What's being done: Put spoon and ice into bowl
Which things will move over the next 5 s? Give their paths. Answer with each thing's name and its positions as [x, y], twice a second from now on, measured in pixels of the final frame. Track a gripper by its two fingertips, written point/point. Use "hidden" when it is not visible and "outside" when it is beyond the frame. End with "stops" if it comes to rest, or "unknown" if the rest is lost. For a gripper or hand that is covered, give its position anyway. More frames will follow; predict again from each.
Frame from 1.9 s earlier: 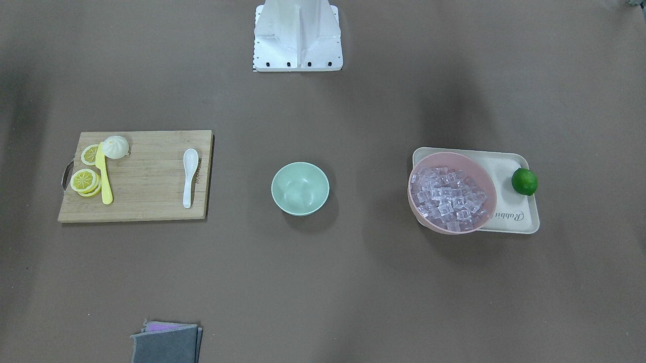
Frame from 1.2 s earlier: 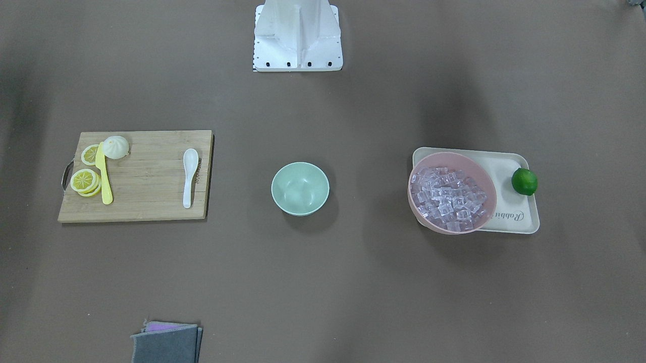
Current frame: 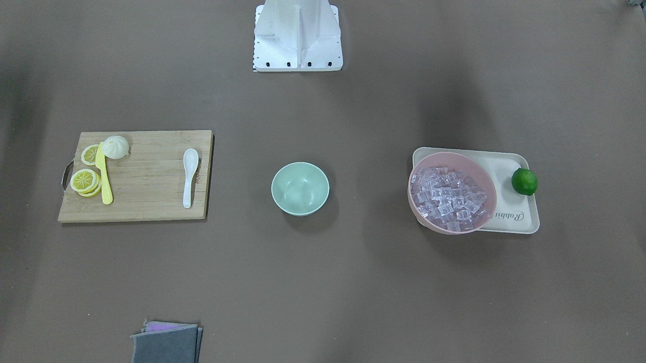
robot's left gripper: outside outside outside outside outside outside outside [634, 168]/[589, 152] [564, 187]/[522, 170] [506, 190]/[464, 181] [464, 193]/[424, 186]

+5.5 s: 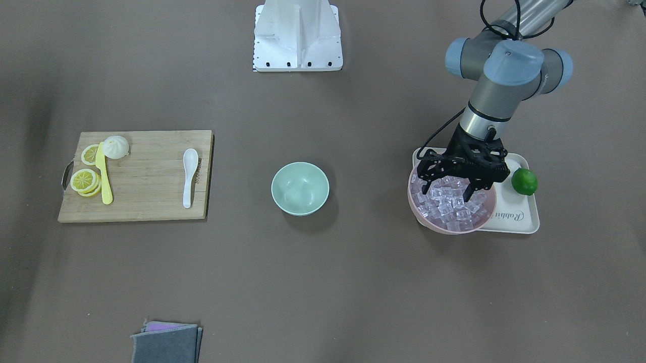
clear ice cube: [446, 209] [446, 209] [446, 209] [446, 209] [447, 209] [447, 209] [448, 210] [448, 210] [450, 204] [451, 198] [453, 191]
robot's left gripper: [462, 201]/[424, 194] [461, 208]/[425, 201] [455, 214]/[424, 209] [454, 219]/[430, 215] [464, 221]/[439, 215] [463, 221]/[439, 215] [460, 219]/[436, 214] [457, 218]/[433, 212] [459, 217]/[437, 212] [449, 209]/[437, 206] [453, 197]/[441, 195]
robot's right gripper: outside outside [1, 155]/outside [9, 155]/outside [17, 154]/outside [26, 155]/outside [28, 154]/outside [38, 155]/outside [49, 157]/[10, 161] [55, 157]/[16, 161] [80, 157]/[40, 160]

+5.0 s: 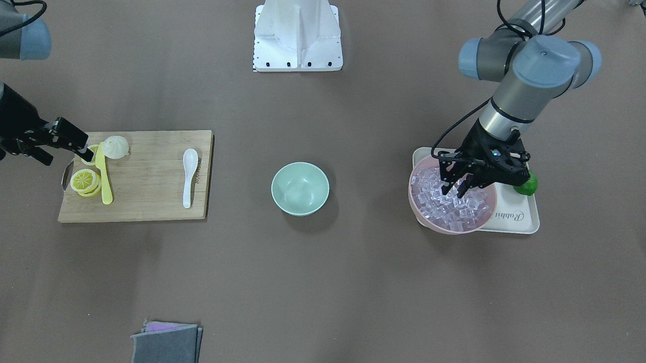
white ceramic spoon: [190, 175] [190, 175] [190, 175] [190, 175] [190, 175] [189, 176] [188, 178] [190, 180] [194, 180] [208, 180] [232, 178]
clear ice cube: [453, 191] [434, 190] [413, 189] [375, 189] [362, 187] [355, 185] [339, 181] [327, 177] [317, 173] [310, 175] [305, 181]
robot's left gripper: [455, 196]/[443, 194] [458, 195]/[445, 193] [403, 191]/[390, 189] [371, 191]/[358, 190] [367, 191]/[355, 190] [363, 188]/[350, 187] [351, 183]/[339, 182] [324, 177]/[312, 176] [316, 175]/[304, 174] [319, 176]/[294, 173] [348, 184]/[307, 178]
robot's right gripper: [84, 157]/[45, 161] [139, 156]/[101, 158] [188, 157]/[151, 159] [191, 179]/[156, 181] [194, 188]/[165, 190] [194, 186]/[177, 188] [190, 188]/[183, 189] [192, 193]/[185, 194] [197, 192]/[190, 193] [201, 192]/[194, 192] [210, 190]/[202, 191]

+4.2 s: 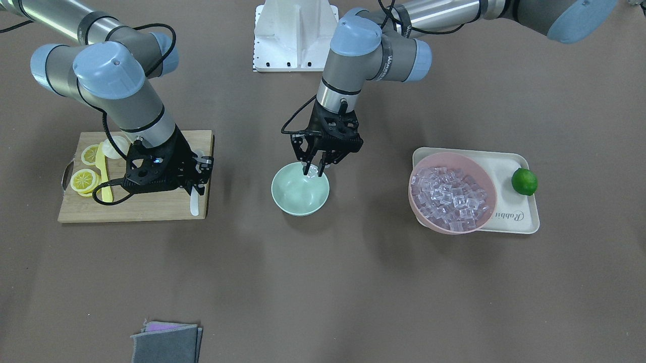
white ceramic spoon: [196, 180] [219, 179] [242, 177] [265, 175] [279, 186] [291, 196] [296, 199] [300, 201] stops
clear ice cube: [313, 171] [308, 178] [302, 184] [297, 191] hidden hidden hidden [297, 191] stops
robot's left gripper: [315, 175]/[303, 174] [325, 174]/[289, 170] [391, 193]/[347, 185] [548, 209]/[495, 192] outside/[601, 183] outside/[618, 181] outside/[619, 182] outside/[621, 175] outside/[627, 162] outside/[633, 143] outside/[644, 131]
robot's right gripper: [199, 192]/[191, 193] [203, 191]/[196, 192] [223, 189]/[216, 190] [266, 188]/[259, 188] [292, 197]/[285, 197] [290, 212]/[283, 212] [308, 203]/[282, 201] [270, 175]/[226, 179] [126, 176]/[75, 186] outside outside

